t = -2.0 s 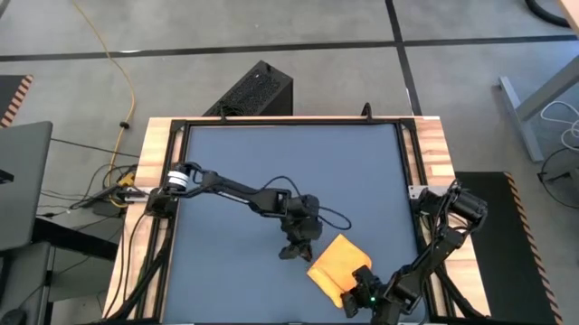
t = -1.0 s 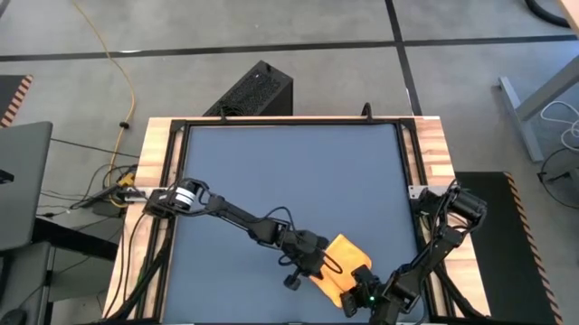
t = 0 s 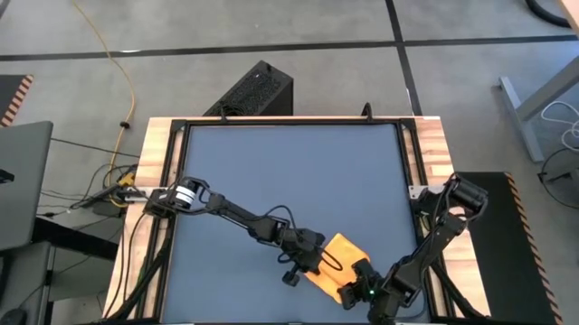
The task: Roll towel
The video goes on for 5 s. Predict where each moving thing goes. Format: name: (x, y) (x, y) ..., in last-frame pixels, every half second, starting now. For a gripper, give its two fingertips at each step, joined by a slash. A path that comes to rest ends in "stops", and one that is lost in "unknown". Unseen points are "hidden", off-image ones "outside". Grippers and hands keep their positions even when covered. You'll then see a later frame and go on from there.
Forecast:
robot's left gripper: (319, 272)/(319, 272) (320, 271)/(320, 271) (320, 267)/(320, 267) (323, 268)/(323, 268) (325, 269)/(325, 269) (329, 262)/(329, 262) (338, 245)/(338, 245) (334, 266)/(334, 266) (332, 271)/(332, 271) (330, 268)/(330, 268) (330, 265)/(330, 265)
robot's right gripper: (336, 290)/(341, 287) (338, 288)/(343, 283) (333, 288)/(335, 279) (337, 290)/(340, 281) (344, 287)/(345, 285) (350, 282)/(350, 282) (349, 278)/(350, 278) (349, 277)/(350, 276) (349, 277)/(349, 277) (351, 278)/(354, 272) (343, 289)/(345, 282)

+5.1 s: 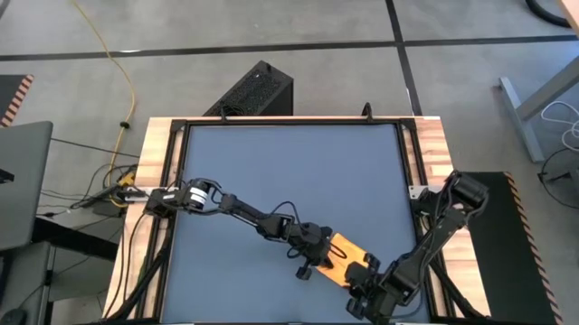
robot's left gripper: (330, 264)/(330, 264) (328, 262)/(328, 262) (330, 261)/(330, 261) (337, 253)/(337, 253) (337, 256)/(337, 256) (335, 249)/(335, 249) (333, 247)/(333, 247) (335, 246)/(335, 246) (336, 246)/(336, 246) (344, 237)/(344, 237) (346, 242)/(346, 242)
robot's right gripper: (343, 288)/(345, 282) (347, 281)/(349, 277) (352, 275)/(352, 275) (358, 272)/(358, 272) (357, 267)/(357, 266) (355, 265)/(356, 265) (354, 268)/(356, 265) (350, 269)/(352, 266) (353, 263)/(354, 262) (358, 262)/(359, 261) (359, 260)/(359, 260)

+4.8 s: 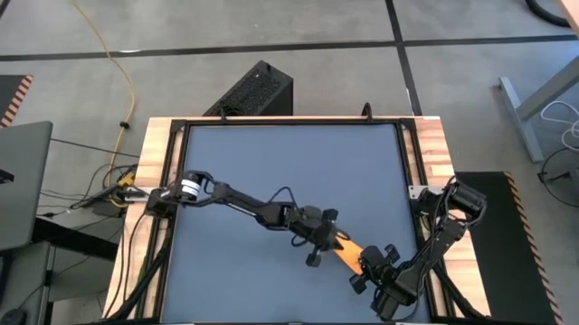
orange towel: (348, 255) (347, 253) (347, 252) (347, 251) (346, 252) (346, 252) (348, 252) (348, 252) (347, 251) (346, 250) (329, 246)
robot's left gripper: (344, 247)/(344, 247) (343, 243)/(343, 243) (343, 241)/(343, 241) (342, 240)/(342, 240) (339, 245)/(339, 245) (343, 236)/(341, 241) (353, 249)/(348, 257) (359, 241)/(355, 251) (355, 240)/(352, 251) (345, 240)/(343, 245) (332, 239)/(332, 239)
robot's right gripper: (359, 260)/(359, 260) (359, 259)/(360, 258) (358, 257)/(358, 257) (357, 257)/(358, 257) (359, 259)/(360, 259) (360, 260)/(360, 259) (360, 260)/(361, 259) (360, 260)/(360, 259) (359, 260)/(359, 259) (360, 260)/(361, 259) (368, 249)/(369, 249)

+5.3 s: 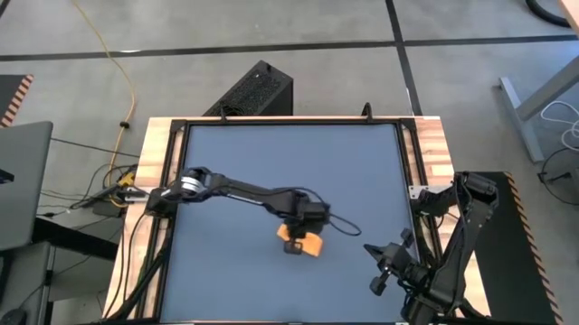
orange towel: (300, 240) (252, 224) (231, 231) (233, 228) (235, 234) (235, 234) (234, 235) (234, 235) (233, 234) (227, 227) (227, 227)
robot's left gripper: (304, 234)/(304, 234) (252, 217)/(252, 217) (226, 228)/(226, 228) (230, 224)/(231, 225) (230, 224)/(235, 229) (241, 221)/(246, 229) (259, 235)/(261, 241) (264, 231)/(264, 231) (257, 234)/(257, 234) (242, 210)/(242, 210) (244, 201)/(244, 201)
robot's right gripper: (365, 245)/(366, 244) (361, 230)/(361, 229) (352, 211)/(353, 210) (334, 210)/(335, 209) (334, 208)/(334, 208) (334, 211)/(334, 210) (335, 213)/(335, 212) (336, 214)/(337, 214) (338, 216)/(338, 216) stops

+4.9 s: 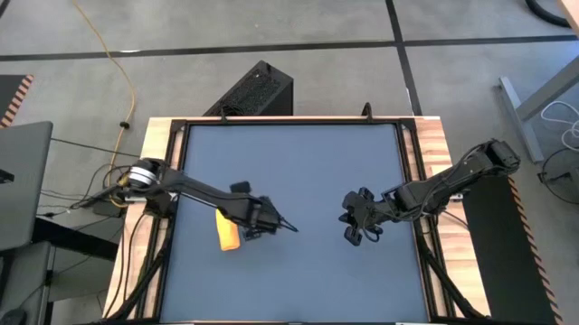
robot's left gripper: (251, 209)/(251, 209) (229, 193)/(229, 193) (235, 206)/(235, 206) (261, 196)/(261, 196) (240, 184)/(240, 184) (231, 181)/(231, 181) stops
robot's right gripper: (338, 219)/(339, 218) (338, 219)/(339, 218) (337, 218)/(337, 217) (343, 197)/(343, 196) (354, 187)/(354, 186) (365, 183)/(365, 183) (362, 183)/(363, 182) (364, 178)/(364, 177) stops

